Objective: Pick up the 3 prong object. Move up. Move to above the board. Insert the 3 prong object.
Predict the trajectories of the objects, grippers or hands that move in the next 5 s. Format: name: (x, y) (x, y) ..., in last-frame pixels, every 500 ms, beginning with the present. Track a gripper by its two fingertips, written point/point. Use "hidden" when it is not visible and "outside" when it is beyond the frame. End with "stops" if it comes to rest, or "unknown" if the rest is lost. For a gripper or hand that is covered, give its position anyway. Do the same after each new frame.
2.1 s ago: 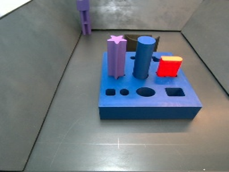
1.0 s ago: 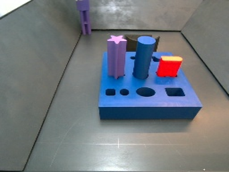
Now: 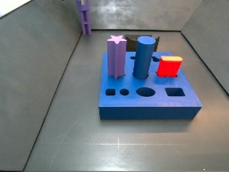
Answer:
purple three-prong object: (84, 16) (84, 16) (84, 16) (84, 16) (84, 16) (85, 14) (87, 10) (91, 6) (94, 2) (97, 0) (99, 0)
gripper: (83, 4)/(65, 1) (86, 0)/outside (91, 4)/(75, 2) (89, 5)/(80, 4) (88, 4)/(81, 3) (89, 4)/(82, 3) outside outside outside outside outside

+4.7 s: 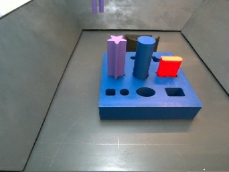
purple three-prong object: (97, 0) (99, 0) (103, 0) (105, 0) (112, 0) (122, 1) (131, 3) (136, 8) (139, 14) (141, 20) (139, 28)
gripper: outside outside outside outside outside outside outside outside outside outside (150, 12)/(139, 14)

